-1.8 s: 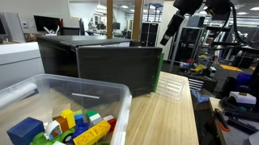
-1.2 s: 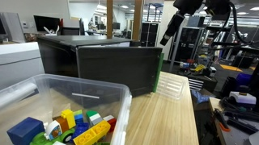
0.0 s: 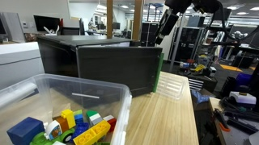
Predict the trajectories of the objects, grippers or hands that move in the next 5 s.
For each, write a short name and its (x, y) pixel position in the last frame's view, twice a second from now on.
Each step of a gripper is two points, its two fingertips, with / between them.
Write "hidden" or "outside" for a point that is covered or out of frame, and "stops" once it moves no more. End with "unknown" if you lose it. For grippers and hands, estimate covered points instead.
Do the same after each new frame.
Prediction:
black robot gripper: (157, 44)/(155, 42) (155, 44)/(151, 42) (154, 45)/(150, 43) (154, 47)/(148, 45) (152, 48)/(147, 45) (151, 49)/(146, 46) (149, 49)/(144, 46) (148, 50)/(143, 46) (148, 51)/(143, 48) (148, 54)/(143, 50) (147, 57)/(143, 53)

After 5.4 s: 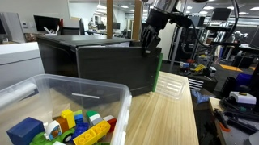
black microwave door with green handle: (119, 73) (120, 74) (122, 75) (125, 78) (127, 79) stops
black robot gripper: (145, 57)/(143, 55) (147, 58)/(145, 56) (148, 59)/(146, 57) (149, 62)/(147, 60) (151, 65)/(147, 61) (153, 66)/(143, 55) (150, 60)/(142, 52) (147, 53)/(143, 49) (148, 47)/(145, 47) (148, 45)/(147, 45) (148, 44)/(149, 44)

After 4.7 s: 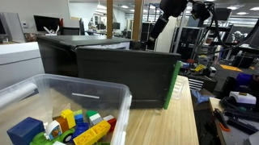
black robot gripper: (149, 45)/(148, 44) (148, 44)/(149, 44) (146, 48)/(148, 49) (145, 53)/(147, 53) (143, 58)/(146, 58) (144, 60)/(147, 60) (144, 62)/(147, 62) (143, 64)/(146, 64) (142, 63)/(145, 63) (141, 60)/(143, 60) (140, 57)/(142, 57)

